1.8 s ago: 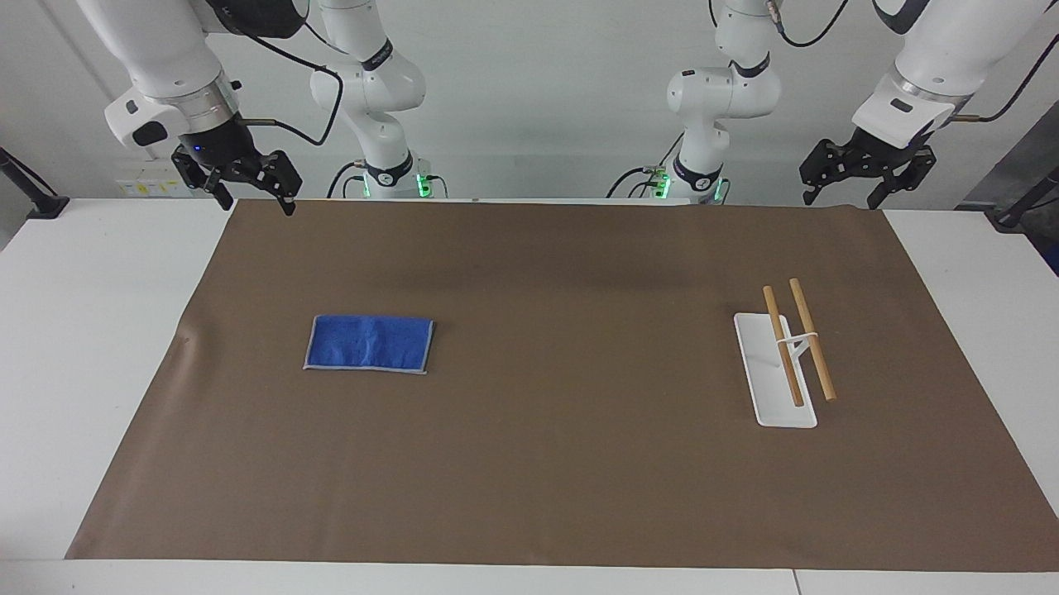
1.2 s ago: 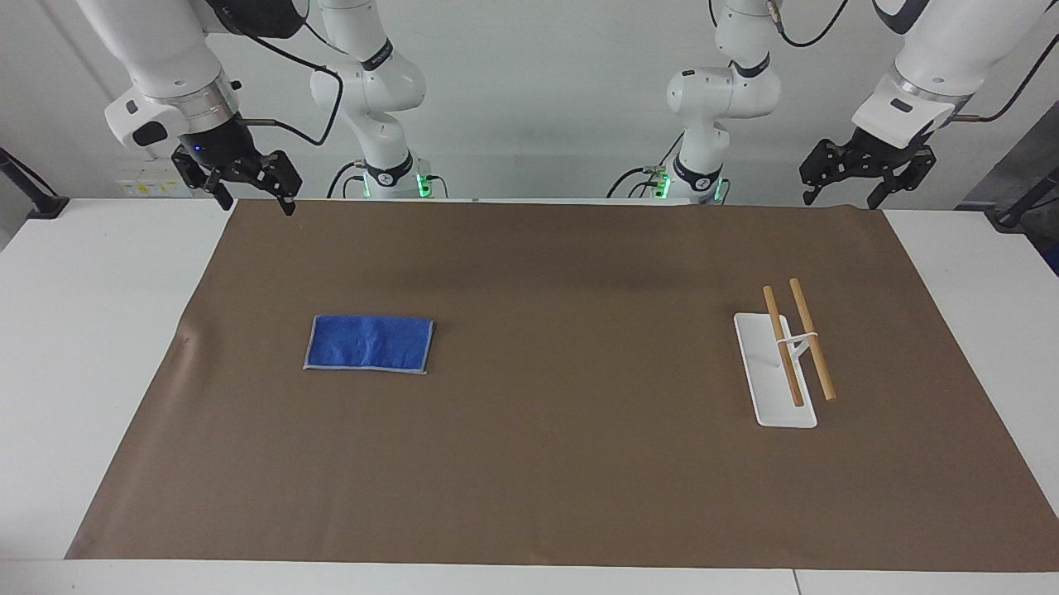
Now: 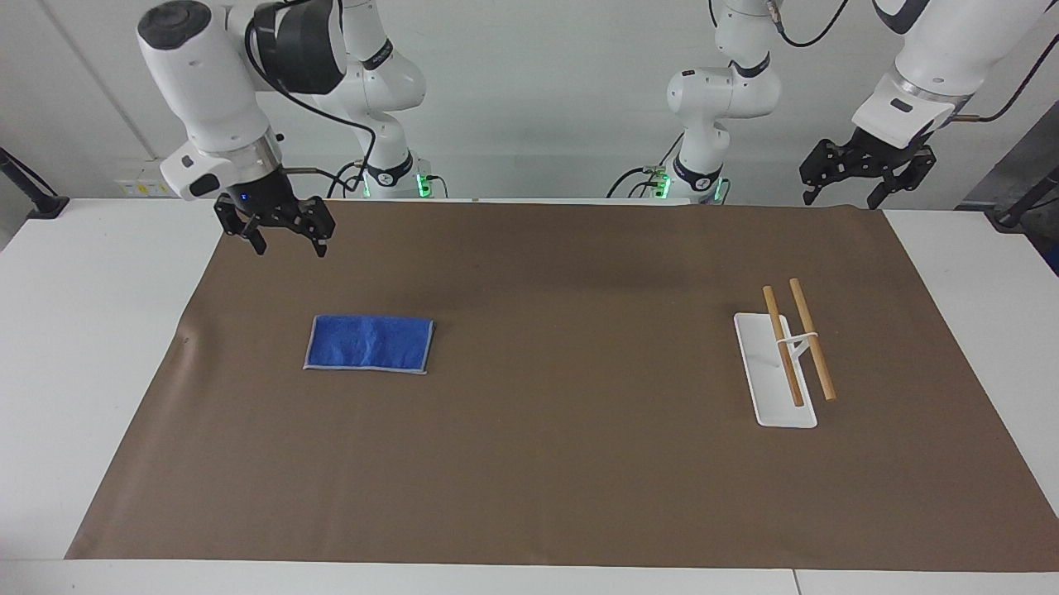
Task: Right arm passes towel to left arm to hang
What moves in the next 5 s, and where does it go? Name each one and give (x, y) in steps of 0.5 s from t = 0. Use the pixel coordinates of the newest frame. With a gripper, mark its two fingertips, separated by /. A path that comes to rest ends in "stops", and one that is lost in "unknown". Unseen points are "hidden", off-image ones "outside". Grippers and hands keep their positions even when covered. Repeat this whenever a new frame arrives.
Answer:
blue towel: (369, 344) (369, 344) (369, 344) (369, 344) (369, 344) (374, 347) (383, 350) (405, 348) (452, 331) (516, 296) (569, 264)
robot's left gripper: (810, 201)/(870, 204) (810, 201)/(870, 204) (810, 201)/(870, 204) (810, 201)/(870, 204) (810, 201)/(870, 204) (810, 201)/(870, 204) (810, 201)/(870, 204) (810, 201)/(870, 204) (810, 201)/(870, 204) (806, 200)/(865, 203) (756, 226)/(807, 224)
robot's right gripper: (266, 252)/(322, 255) (325, 323)/(374, 323) (341, 344)/(386, 345) (345, 346)/(389, 347) (347, 348)/(390, 349) (358, 350)/(389, 351) (384, 351)/(385, 351) (398, 335)/(400, 335) (440, 318)/(442, 318) (500, 287)/(501, 286) (552, 254)/(553, 253)

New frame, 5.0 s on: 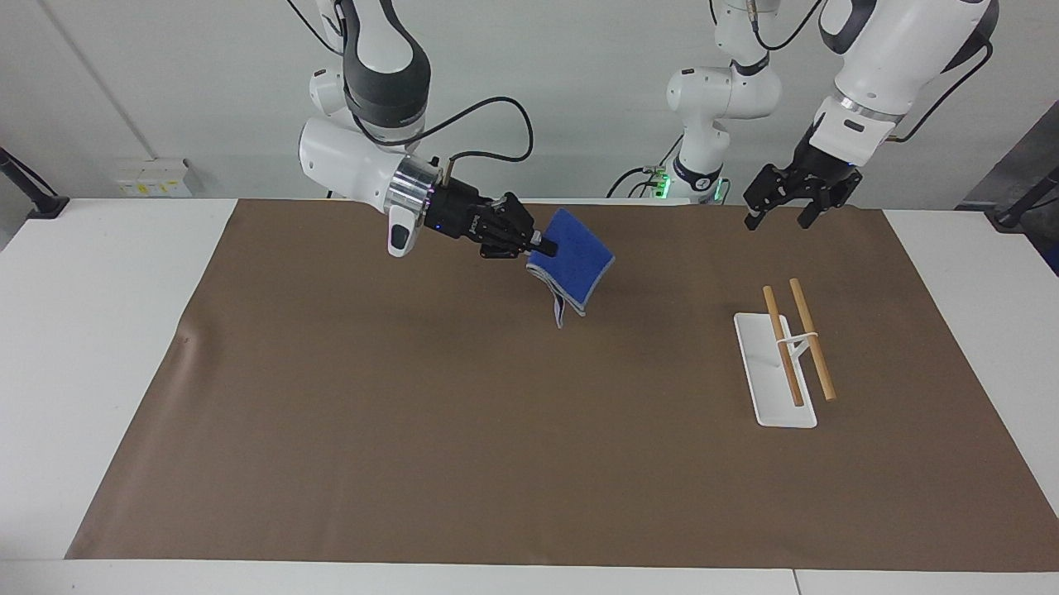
blue towel: (571, 263) (574, 264) (594, 260) (602, 256) (604, 256) (603, 257) (602, 260) (604, 269) (627, 284) (665, 302) (710, 316)
robot's left gripper: (754, 226)/(804, 224) (703, 235)/(735, 230) (644, 229)/(663, 223) (623, 245)/(633, 236) (631, 255)/(632, 249) (614, 249)/(616, 246) (618, 254)/(618, 254) (622, 256)/(622, 255) (640, 264)/(640, 264) (686, 284)/(686, 284) (733, 301)/(733, 301)
robot's right gripper: (553, 254)/(554, 252) (558, 256)/(559, 255) (581, 252)/(582, 251) (591, 247)/(592, 245) (590, 248)/(591, 246) (590, 248)/(591, 246) (589, 249)/(590, 247) (577, 258)/(584, 250) (530, 280)/(562, 250) (441, 317)/(484, 294) (360, 327)/(411, 311)

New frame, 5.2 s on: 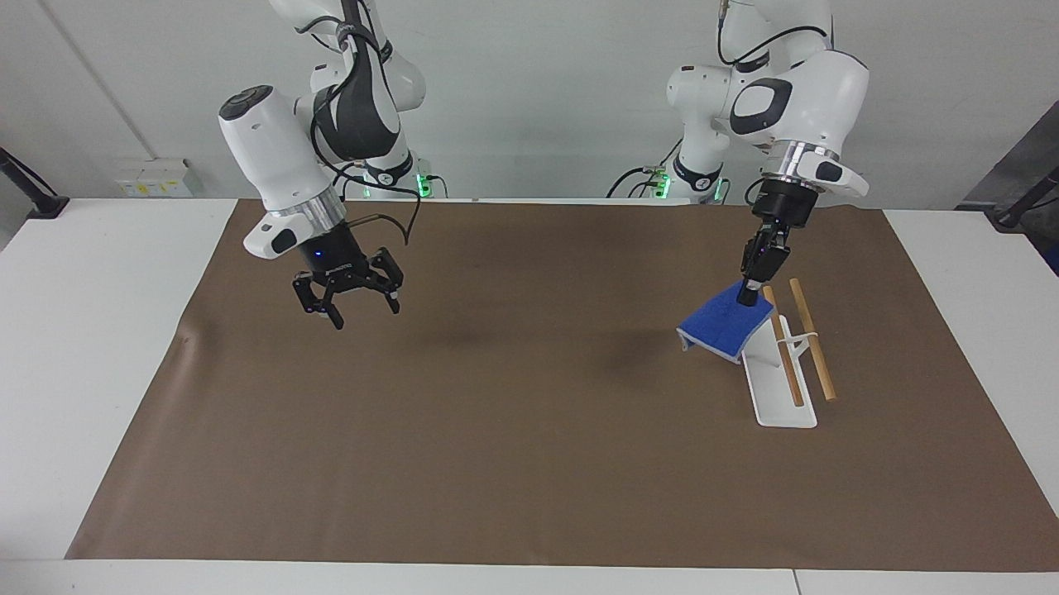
blue towel: (725, 321) (753, 330) (778, 335) (802, 342) (818, 343) (824, 340) (824, 337) (818, 338) (806, 340) (794, 344) (791, 345)
robot's left gripper: (747, 305)/(746, 304) (773, 313)/(772, 313) (797, 320)/(797, 320) (836, 331)/(835, 330) (874, 328)/(873, 328) (877, 328)/(875, 327) (885, 325)/(884, 325) (883, 326)/(878, 325) (908, 324)/(867, 317) stops
robot's right gripper: (341, 325)/(393, 311) (313, 289)/(368, 289) (255, 245)/(312, 252) (197, 206)/(256, 215) (196, 201)/(252, 210) (213, 204)/(266, 214) stops

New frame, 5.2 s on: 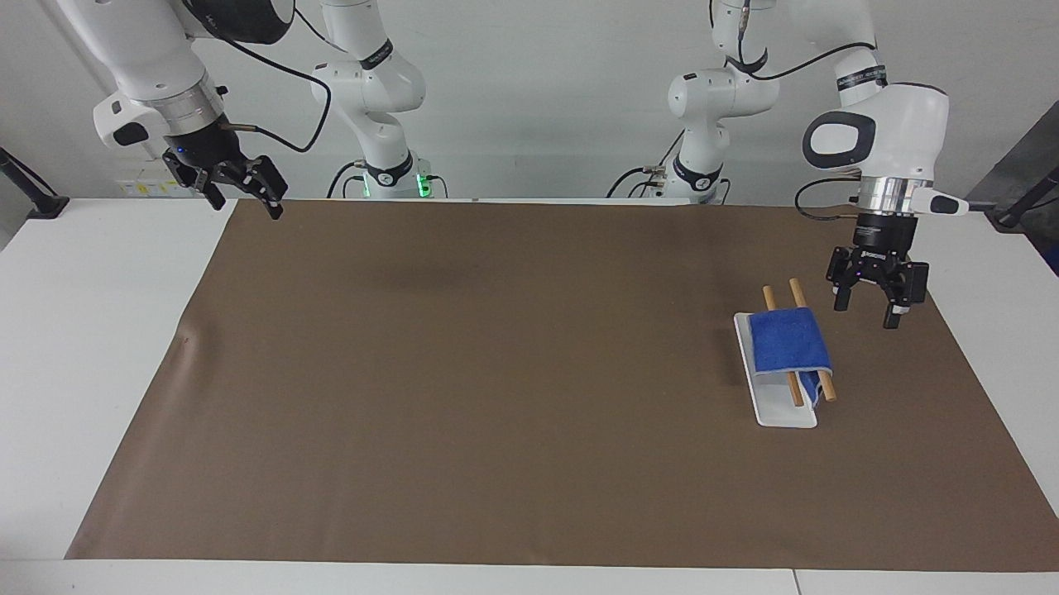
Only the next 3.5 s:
robot's left gripper: (890, 327)/(844, 312) (820, 327)/(805, 305) (788, 315)/(821, 304) (791, 283)/(844, 286) (815, 234)/(876, 239) (811, 212)/(870, 218) stops

